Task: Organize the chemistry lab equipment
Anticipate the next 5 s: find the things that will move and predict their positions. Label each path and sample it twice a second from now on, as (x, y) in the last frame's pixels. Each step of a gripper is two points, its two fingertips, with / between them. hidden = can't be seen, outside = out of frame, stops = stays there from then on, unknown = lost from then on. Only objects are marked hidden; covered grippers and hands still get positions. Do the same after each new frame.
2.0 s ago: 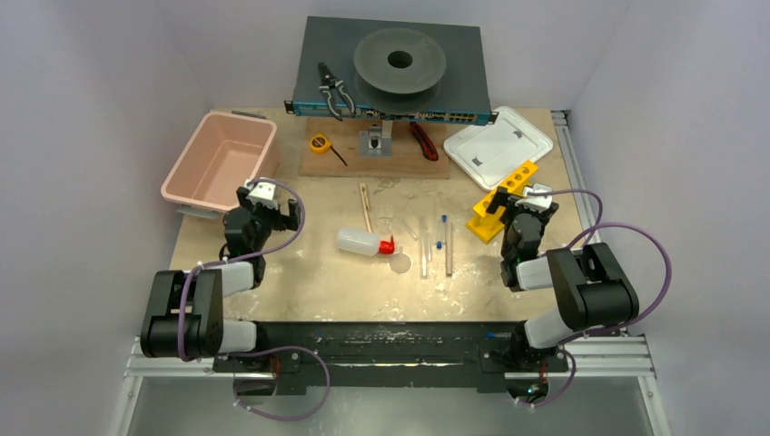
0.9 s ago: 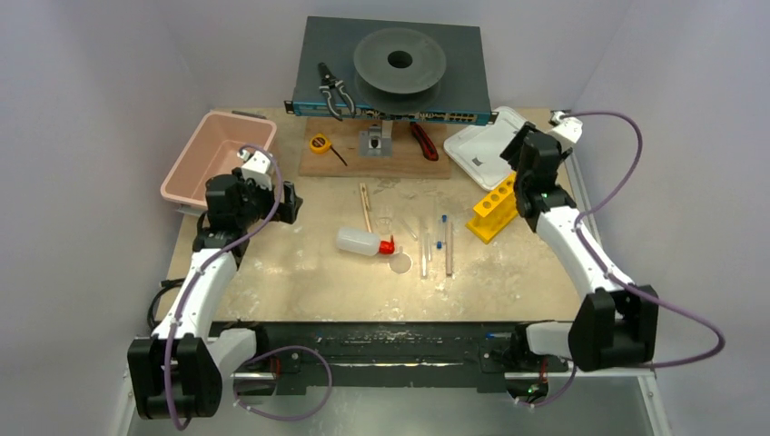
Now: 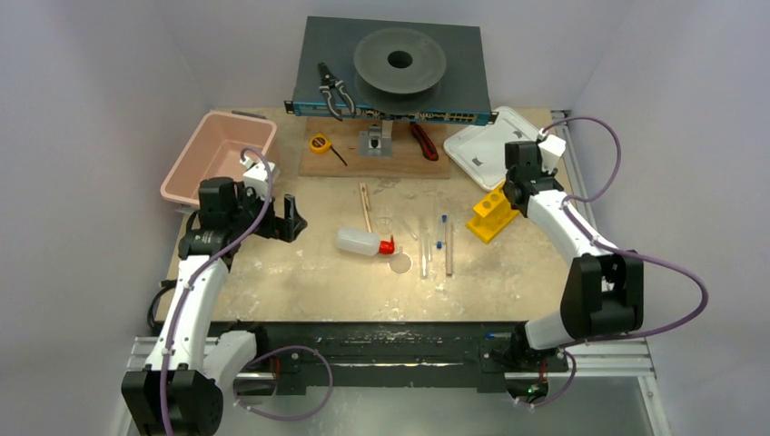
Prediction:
yellow test tube rack: (502, 201) (502, 201) (499, 198) (494, 197) (492, 199) (492, 199) (493, 203) (494, 206) (494, 217) (492, 227) (495, 223)
robot's left gripper: (274, 212)/(306, 222) (279, 219)/(308, 232) (279, 220)/(308, 234) (277, 219)/(307, 234) (276, 219)/(306, 234) (277, 222)/(307, 237) (278, 223)/(307, 238) (275, 224)/(305, 239) stops
robot's right gripper: (519, 186)/(532, 193) (523, 197)/(533, 203) (519, 201)/(522, 203) (483, 207)/(488, 210) (503, 165)/(520, 176) (512, 148)/(531, 162) (519, 145)/(525, 150) (524, 164)/(530, 169) (533, 202)/(540, 210) (457, 182)/(469, 188) (407, 250)/(416, 250)

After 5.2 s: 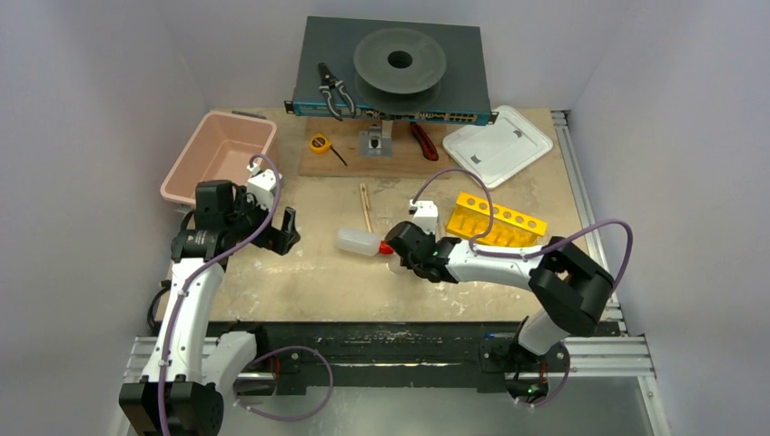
long clear test tube: hidden hidden hidden hidden hidden (402, 221) (363, 250) (347, 249) (336, 246) (330, 240) (330, 228)
robot's left gripper: (267, 220)/(299, 236) (266, 219)/(298, 235) (267, 219)/(299, 235) (270, 219)/(301, 236) (280, 212)/(307, 233) (296, 202)/(308, 244) (313, 205)/(312, 248) (331, 217)/(320, 242) (331, 212)/(323, 231) (328, 212)/(324, 225) (325, 216)/(323, 221)
robot's right gripper: (408, 253)/(417, 253) (410, 255)/(419, 255) (413, 253)/(424, 254) (416, 257)/(426, 258) (421, 250)/(427, 250) (406, 243)/(411, 241) (375, 265)/(378, 261) (351, 261)/(354, 259) (339, 259)/(342, 257) (337, 256)/(341, 254) (336, 253)/(339, 252)

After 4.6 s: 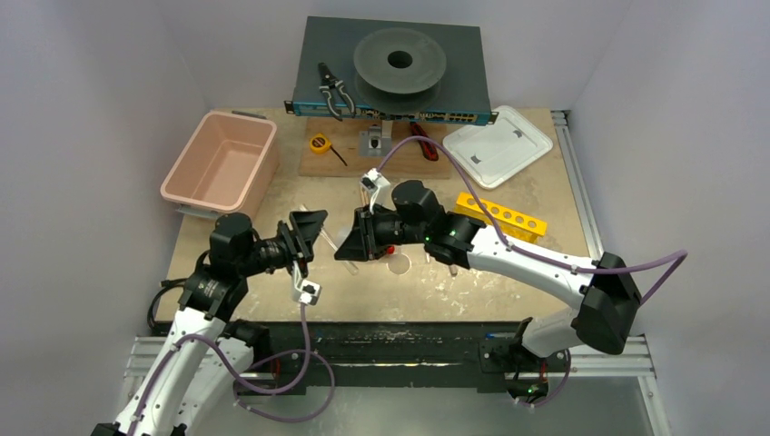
long clear test tube: (328, 238) (331, 225) (333, 212) (335, 211) (338, 214) (340, 217) (384, 216) (383, 228) (354, 246) (332, 257) (329, 250)
robot's left gripper: (327, 213)/(324, 223) (325, 216)/(323, 222) (318, 211)/(319, 219) (332, 223)/(335, 230) (342, 236)/(344, 241) (342, 241)/(343, 247) (326, 219)/(343, 247) (317, 215)/(326, 263) (336, 244)/(329, 263) (343, 250)/(337, 266) (339, 260)/(337, 266)
robot's right gripper: (337, 255)/(340, 254) (336, 253)/(340, 251) (350, 204)/(370, 186) (365, 212)/(384, 186) (337, 222)/(350, 198) (336, 210)/(338, 206) (403, 187)/(408, 185) (379, 197)/(383, 195) (348, 217)/(351, 216) (327, 226)/(330, 225) (321, 225)/(323, 226)

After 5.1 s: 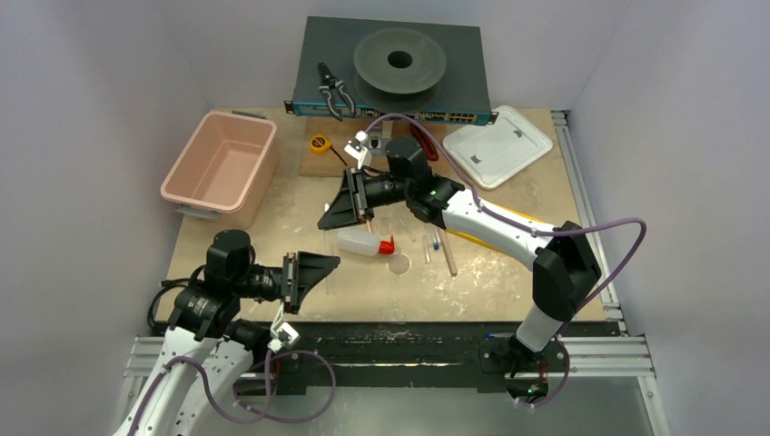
long clear test tube: (328, 249) (328, 252) (321, 224) (323, 230) (325, 236) (327, 241) hidden hidden hidden hidden hidden
robot's left gripper: (339, 261)/(338, 264) (337, 256)/(336, 258) (319, 218)/(321, 225) (335, 221)/(338, 225) (338, 225)/(341, 229) (338, 225)/(341, 229) (317, 202)/(341, 227) (284, 206)/(315, 223) (284, 209)/(314, 225) (288, 212)/(317, 227) (289, 212)/(318, 228)
robot's right gripper: (321, 225)/(323, 226) (317, 216)/(331, 220) (343, 191)/(362, 185) (349, 227)/(364, 202) (325, 219)/(338, 198) (326, 209)/(328, 206) (362, 192)/(367, 190) (476, 167)/(483, 168) (513, 165)/(520, 167) stops

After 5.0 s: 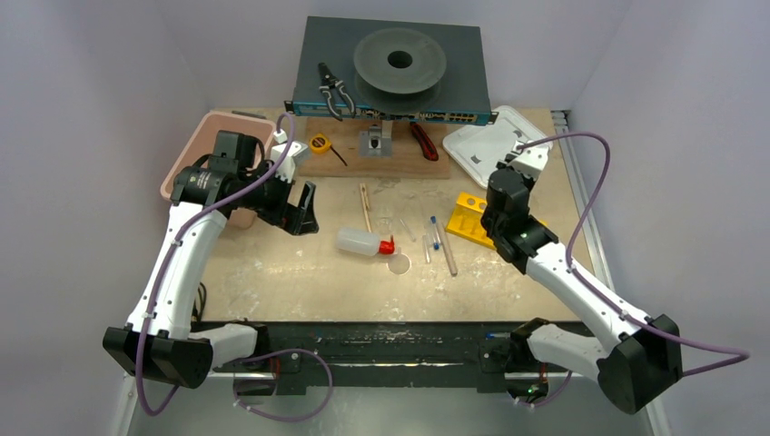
robot's left gripper: (289, 212)/(318, 228) (288, 210)/(317, 226) (287, 208)/(317, 223) (286, 206)/(316, 222) (286, 204)/(316, 220) (283, 200)/(314, 218) (279, 195)/(311, 214) (282, 201)/(312, 219) (283, 203)/(313, 221) stops
robot's right gripper: (514, 168)/(520, 170) (508, 173)/(514, 175) (504, 183)/(510, 185) (502, 188)/(507, 190) (499, 187)/(511, 192) (492, 171)/(512, 179) (415, 209)/(428, 209) (413, 247)/(418, 247) (416, 246)/(421, 245) stops

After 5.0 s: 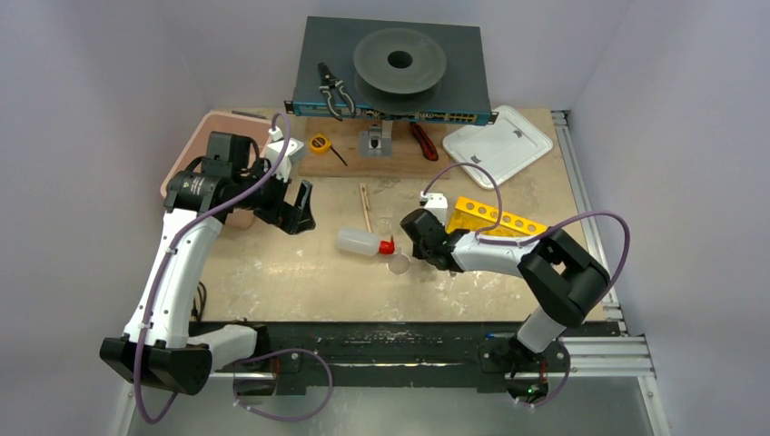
short clear test tube: hidden (411, 206) (359, 209) (341, 200) (338, 198) (334, 201) (332, 211) (333, 222) (332, 222) (331, 222) hidden
robot's left gripper: (285, 206)/(315, 224) (298, 209)/(324, 225) (332, 216)/(344, 236) (343, 216)/(346, 230) (345, 216)/(346, 225) (345, 220)/(346, 222) (340, 227)/(341, 229) (340, 239)/(340, 242) (340, 238)/(340, 241) (338, 229)/(342, 245) (314, 203)/(332, 227)
robot's right gripper: (420, 245)/(424, 245) (413, 209)/(415, 210) (359, 208)/(361, 208) (341, 200)/(342, 199) (337, 198)/(339, 197) (333, 204)/(336, 202) (344, 186)/(358, 170) (335, 224)/(346, 206) (329, 227)/(336, 214) (331, 218)/(332, 216) (424, 209)/(427, 209)

